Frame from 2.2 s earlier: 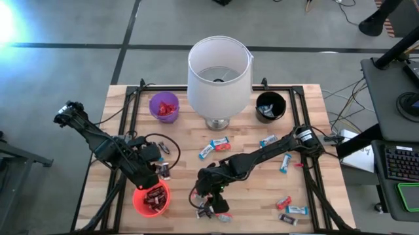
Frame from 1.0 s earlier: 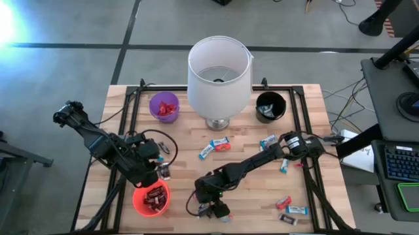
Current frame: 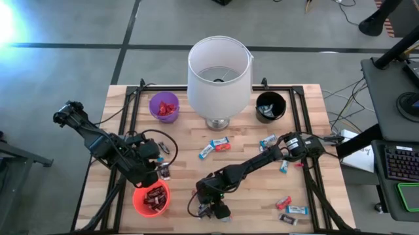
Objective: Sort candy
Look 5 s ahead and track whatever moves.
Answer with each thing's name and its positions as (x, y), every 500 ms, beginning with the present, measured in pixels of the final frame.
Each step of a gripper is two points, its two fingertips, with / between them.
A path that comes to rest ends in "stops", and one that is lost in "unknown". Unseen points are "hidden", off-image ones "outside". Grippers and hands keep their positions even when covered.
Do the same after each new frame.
brown and silver candy bar: (203, 212) (204, 213) (202, 212) (198, 207) (192, 195) (187, 182) (186, 178) (186, 170) hidden hidden hidden
robot's left gripper: (159, 158)/(161, 163) (159, 158)/(161, 163) (160, 159)/(161, 164) (158, 163)/(160, 169) (160, 166)/(163, 175) (169, 180)/(170, 189) (163, 172)/(164, 181) (163, 169)/(164, 177) (156, 163)/(157, 171) (155, 159)/(156, 168) (156, 159)/(157, 168)
robot's right gripper: (210, 211)/(207, 205) (209, 210)/(209, 209) (208, 208)/(208, 208) (206, 205)/(206, 205) (196, 189)/(196, 189) (191, 177)/(191, 177) (191, 176)/(191, 176) (189, 166)/(189, 166) (197, 183)/(197, 183) (204, 187)/(204, 187) (208, 185)/(208, 183)

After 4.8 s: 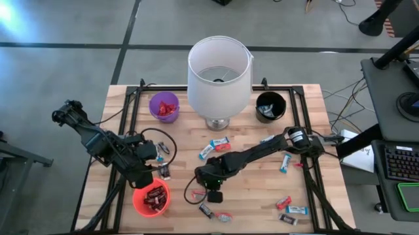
brown and silver candy bar: hidden (202, 183) (202, 183) (202, 183) (202, 183) hidden (186, 177) (182, 175) stops
robot's left gripper: (155, 159)/(157, 168) (155, 159)/(157, 168) (155, 159)/(156, 167) (154, 159)/(156, 168) (154, 159)/(155, 167) (155, 160)/(156, 168) (160, 163)/(162, 171) (170, 170)/(171, 179) (175, 172)/(176, 182) (178, 172)/(179, 179) (178, 176)/(178, 178)
robot's right gripper: (208, 186)/(208, 185) (204, 187)/(205, 181) (203, 187)/(204, 180) (206, 187)/(207, 180) (208, 183)/(208, 182) (207, 182)/(207, 182) (187, 180)/(187, 180) (181, 180)/(181, 180) stops

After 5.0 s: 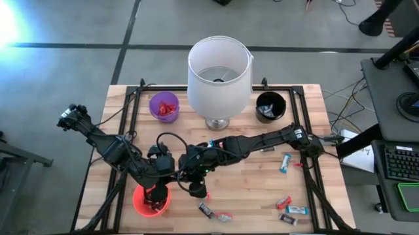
brown and silver candy bar: (181, 174) (180, 174) (164, 188) (147, 198) (150, 195) (148, 191) stops
robot's left gripper: (178, 176)/(178, 178) (178, 176)/(178, 178) (155, 187)/(155, 189) (144, 191)/(143, 193) (145, 188)/(144, 190) (144, 186)/(144, 190) (147, 176)/(145, 183) (151, 156)/(150, 163) (143, 148)/(142, 155) (142, 145)/(142, 152) (145, 134)/(147, 141)
robot's right gripper: (181, 181)/(181, 179) (183, 183)/(182, 176) (204, 181)/(204, 173) (204, 180)/(205, 173) (204, 180)/(205, 173) (207, 179)/(209, 172) (224, 160)/(228, 154) (236, 159)/(242, 154) (248, 156)/(253, 150) (259, 152)/(263, 147) (267, 154)/(269, 146)

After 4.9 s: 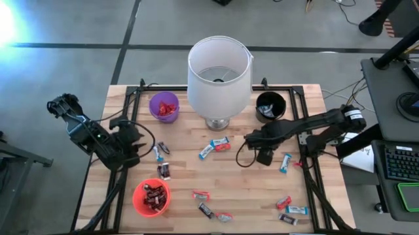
brown and silver candy bar: hidden hidden hidden (267, 148) (267, 148) (267, 149) (260, 148) (249, 147) (222, 153) (191, 155) (180, 160)
robot's left gripper: (144, 137)/(146, 143) (145, 133)/(148, 139) (146, 133)/(149, 139) (146, 133)/(149, 139) (146, 133)/(149, 139) (146, 133)/(149, 139) (146, 133)/(149, 139) (146, 134)/(149, 141) (156, 143)/(159, 150) (165, 153)/(166, 162) (169, 155)/(170, 164)
robot's right gripper: (266, 152)/(269, 144) (270, 157)/(270, 149) (269, 152)/(269, 144) (270, 151)/(270, 144) (270, 152)/(270, 144) (271, 152)/(271, 147) (270, 153)/(270, 152) (250, 151)/(250, 150) (219, 157)/(219, 156) (191, 160)/(191, 160) (181, 168)/(181, 168)

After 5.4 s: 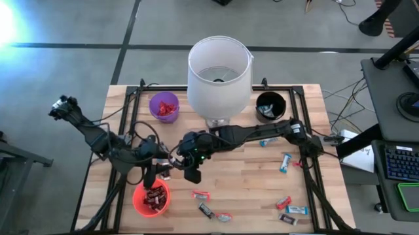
brown and silver candy bar: (175, 161) (175, 163) (175, 164) (167, 173) (154, 190) (150, 194) (150, 198) stops
robot's left gripper: (173, 158)/(174, 167) (175, 160)/(176, 165) (176, 163)/(176, 163) (172, 175)/(171, 176) (152, 186)/(152, 187) (149, 188)/(149, 190) (152, 184)/(150, 190) (161, 174)/(160, 180) (164, 171)/(163, 178) stops
robot's right gripper: (180, 169)/(180, 168) (180, 170)/(180, 170) (180, 171)/(180, 168) (191, 177)/(191, 170) (198, 176)/(199, 169) (199, 176)/(200, 169) (199, 176)/(200, 169) (198, 184)/(198, 177) (197, 191)/(198, 184) (201, 195)/(202, 188) (202, 196)/(203, 189)

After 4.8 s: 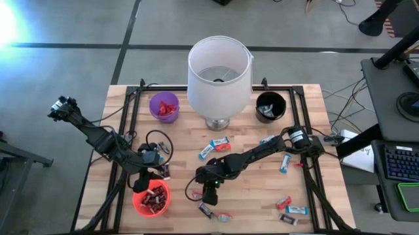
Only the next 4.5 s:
red wrapped candy bar: (201, 195) (200, 194) (200, 194) (188, 189) (179, 175) (178, 172) (179, 172) (178, 172) (175, 171) (167, 151)
robot's left gripper: (164, 172)/(163, 178) (166, 169)/(165, 175) (168, 165)/(167, 171) (170, 163)/(170, 172) (171, 162)/(171, 172) (173, 168)/(173, 178) (177, 168)/(177, 176) (177, 173)/(177, 175) (173, 171)/(173, 172) (165, 152)/(166, 152)
robot's right gripper: (203, 195)/(203, 188) (203, 199)/(204, 193) (204, 196)/(204, 196) (190, 191)/(191, 190) (183, 176)/(183, 176) (182, 175)/(182, 174) (182, 175)/(182, 174) (181, 176)/(182, 173) (188, 176)/(188, 171) (210, 174)/(211, 169)

